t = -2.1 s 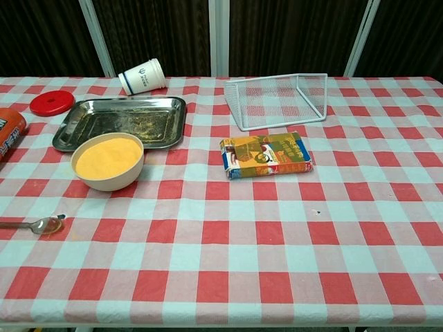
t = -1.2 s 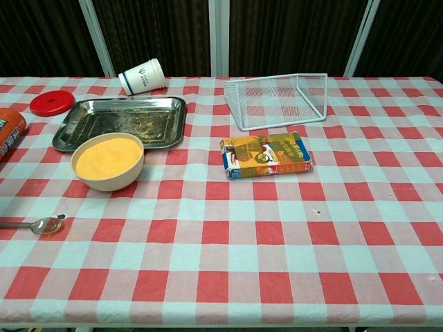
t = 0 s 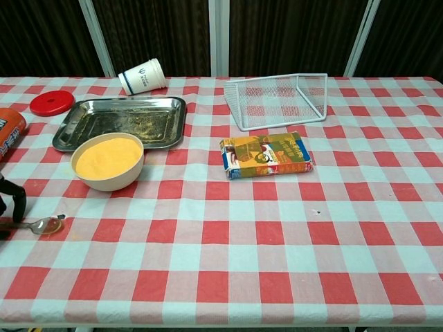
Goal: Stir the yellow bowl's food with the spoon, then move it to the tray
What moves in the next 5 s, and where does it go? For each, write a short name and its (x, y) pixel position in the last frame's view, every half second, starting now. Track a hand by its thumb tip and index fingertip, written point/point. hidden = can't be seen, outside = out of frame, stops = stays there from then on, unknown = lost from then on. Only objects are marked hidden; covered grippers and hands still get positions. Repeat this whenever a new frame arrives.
metal spoon: (29, 225) (24, 215) (51, 165) (84, 144) (87, 151) (87, 151) (87, 151) (85, 149) (80, 130) (93, 138) (100, 148)
five-fingered robot hand: (8, 234)/(17, 220) (5, 219)/(12, 208) (32, 166)/(39, 157) (65, 143)/(74, 134) (64, 144)/(80, 133) (64, 149)/(73, 139) (64, 152)/(72, 142) (62, 145)/(69, 136) (56, 118)/(64, 111) (71, 124)/(80, 116) (83, 139)/(92, 132)

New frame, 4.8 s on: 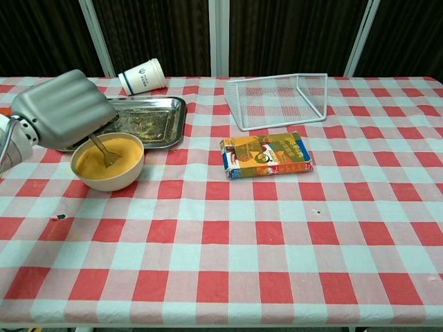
metal spoon: (102, 148) (98, 149) (86, 133) (94, 146) (94, 147) (86, 139) (85, 136) (87, 133) (77, 135) (83, 126) (90, 120)
five-fingered robot hand: (83, 137)/(92, 130) (83, 143)/(91, 135) (62, 122)/(68, 114) (71, 137)/(80, 129) (74, 141)/(81, 133) (64, 131)/(69, 124) (64, 121)/(71, 114) (70, 115)/(79, 108) (65, 117)/(74, 111) (70, 108)/(79, 102) (73, 103)/(82, 97)

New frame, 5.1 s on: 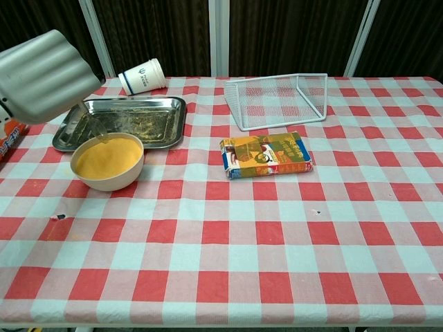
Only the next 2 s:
metal spoon: (91, 120) (95, 111) (103, 92) (126, 124) (125, 124)
five-fingered robot hand: (73, 103)/(82, 97) (75, 97)/(82, 90) (81, 84)/(84, 77) (94, 100)/(106, 77) (36, 85)/(42, 15)

